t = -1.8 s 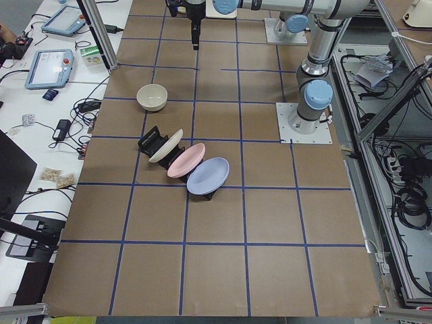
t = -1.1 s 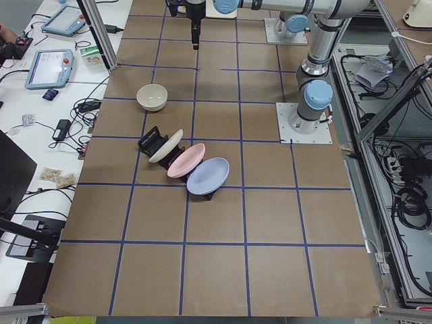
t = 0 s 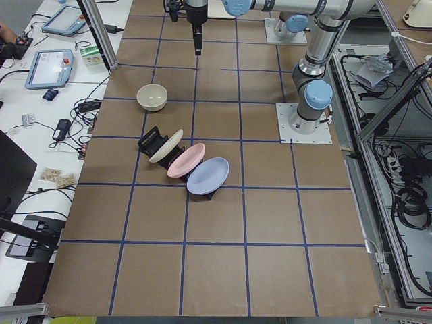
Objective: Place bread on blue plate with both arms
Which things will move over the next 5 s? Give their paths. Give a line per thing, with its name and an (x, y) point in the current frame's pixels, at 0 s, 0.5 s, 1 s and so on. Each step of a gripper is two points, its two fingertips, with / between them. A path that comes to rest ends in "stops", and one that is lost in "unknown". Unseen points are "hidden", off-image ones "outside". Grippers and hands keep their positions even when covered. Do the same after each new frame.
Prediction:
blue plate: (208, 176) (208, 176) (208, 176) (208, 176) (208, 176) (208, 176) (208, 165) (208, 149) (208, 133) (202, 112) (191, 87)
robot's left gripper: (199, 58)/(196, 44) (205, 85)/(195, 69) (219, 137)/(203, 124) (224, 176)/(207, 163) (226, 187)/(211, 177) (222, 185)/(219, 183) (224, 183)/(224, 183) (238, 182)/(238, 182) (242, 154)/(242, 154) (213, 107)/(213, 107) (190, 78)/(190, 78)

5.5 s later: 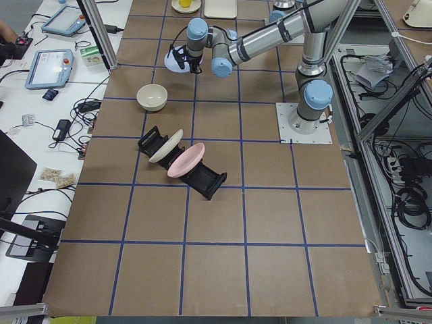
blue plate: (180, 60) (187, 62) (189, 64) stops
yellow ridged bread: hidden hidden hidden hidden hidden (188, 57) (189, 62) (190, 66) stops
robot's left gripper: (191, 71)/(191, 71) (197, 74)/(197, 74) (196, 79)/(193, 74) (191, 70)/(184, 57) (198, 50)/(193, 37) (209, 45)/(205, 32) stops
robot's right gripper: outside outside (203, 9)/(203, 8) (189, 28)/(190, 27) (184, 48)/(185, 47) (188, 59)/(188, 58) (190, 65)/(190, 64) (188, 69)/(190, 63) (183, 62)/(186, 52) (183, 29)/(187, 21) outside

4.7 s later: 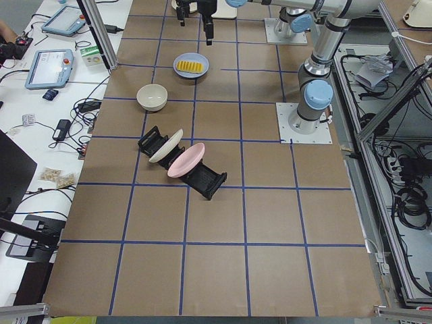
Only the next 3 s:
robot's right gripper: (186, 18)/(190, 9) outside outside outside outside stops

